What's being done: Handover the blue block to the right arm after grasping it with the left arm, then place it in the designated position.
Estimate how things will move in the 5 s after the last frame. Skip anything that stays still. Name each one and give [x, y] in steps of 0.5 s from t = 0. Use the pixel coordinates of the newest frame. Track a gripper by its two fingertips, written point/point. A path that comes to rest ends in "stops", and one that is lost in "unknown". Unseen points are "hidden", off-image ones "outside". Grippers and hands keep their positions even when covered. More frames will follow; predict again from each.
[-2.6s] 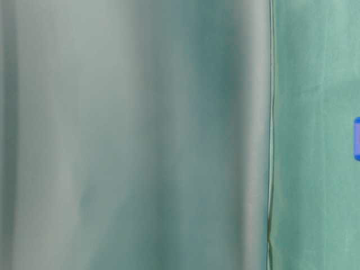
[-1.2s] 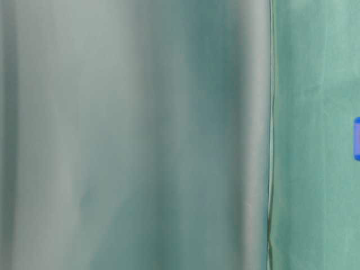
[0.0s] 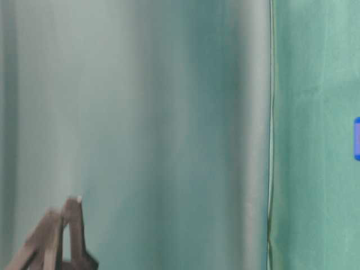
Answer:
left gripper: [54, 210]/[74, 198] [64, 133]/[83, 134] [112, 135]/[125, 136] [146, 143]/[151, 138] [147, 142]/[151, 138] [174, 139]/[176, 136] [218, 135]/[216, 133] [320, 128]/[314, 128] outside outside outside

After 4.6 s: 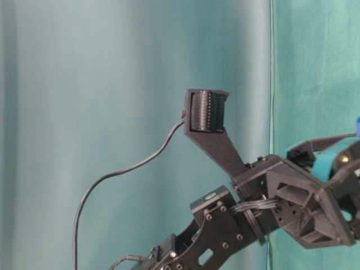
blue block: [359, 138] [347, 138] [286, 138] [212, 134] [138, 134] [119, 139] [120, 139] [117, 138] [89, 139] [44, 161] [26, 173]
left gripper: outside outside [314, 132]/[309, 134] [237, 127]/[237, 132] [160, 126]/[162, 131] [140, 130]/[145, 136] [140, 130]/[145, 135] [137, 129]/[142, 134] [106, 127]/[117, 133] [46, 148]/[67, 149] [18, 160]/[45, 159]

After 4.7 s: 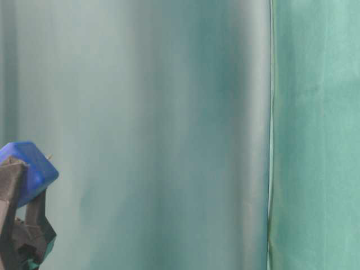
left gripper: [18, 160]/[44, 159] [19, 160]/[45, 159] [19, 160]/[45, 159] [19, 160]/[45, 159] [20, 160]/[46, 159] [21, 160]/[47, 159] [21, 160]/[47, 159] [23, 160]/[48, 160] [25, 161]/[50, 161] stops
right gripper: outside outside outside outside outside outside outside outside [57, 38]/[0, 45] [55, 111]/[0, 118] [56, 167]/[0, 173]

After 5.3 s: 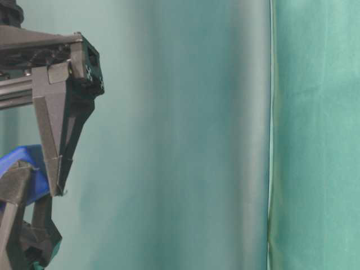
blue block: [30, 178] [32, 177] [34, 177] [34, 175] [28, 145] [27, 103] [30, 89] [35, 88] [38, 87] stops
left gripper: [26, 163]/[51, 163] [29, 165]/[53, 165] [32, 167]/[56, 167] [34, 169]/[59, 171] [34, 186]/[60, 184] [30, 211]/[59, 197] [27, 220]/[57, 204] stops
right gripper: [57, 195]/[0, 200] [64, 193]/[3, 198] [71, 190]/[6, 196] [74, 187]/[8, 193] [67, 158]/[4, 169] [66, 116]/[5, 130] [60, 103]/[9, 113] [45, 102]/[18, 104] [36, 103]/[31, 99] [31, 104]/[38, 96] [29, 103]/[37, 96]

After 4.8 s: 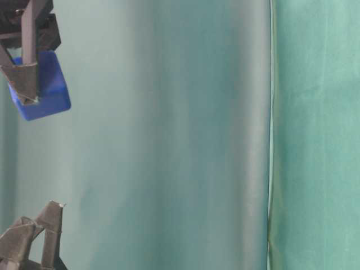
blue block: [39, 86] [37, 84] [38, 84] [71, 69] [104, 54] [157, 62] [223, 84] [290, 110] [337, 137] [350, 151] [351, 153]
right gripper: [30, 103]/[38, 96] [27, 102]/[36, 95] [29, 102]/[37, 95] [68, 88]/[70, 82] [107, 74]/[104, 68] [166, 81]/[157, 76] [238, 102]/[223, 98] [312, 128]/[291, 124] [357, 153]/[339, 150] [359, 163]/[355, 165] [359, 164]/[356, 168]

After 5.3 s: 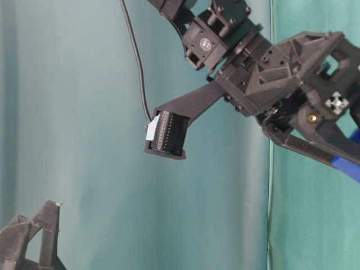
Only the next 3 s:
blue block: [352, 154] [352, 154] [352, 154] [354, 147] [355, 139] [356, 136] [356, 136]
right gripper: [359, 164]/[357, 170] [359, 164]/[357, 170] [359, 164]/[357, 170] [349, 168]/[334, 170] [339, 173]/[310, 169] [262, 153]/[236, 151] [142, 118]/[128, 121]

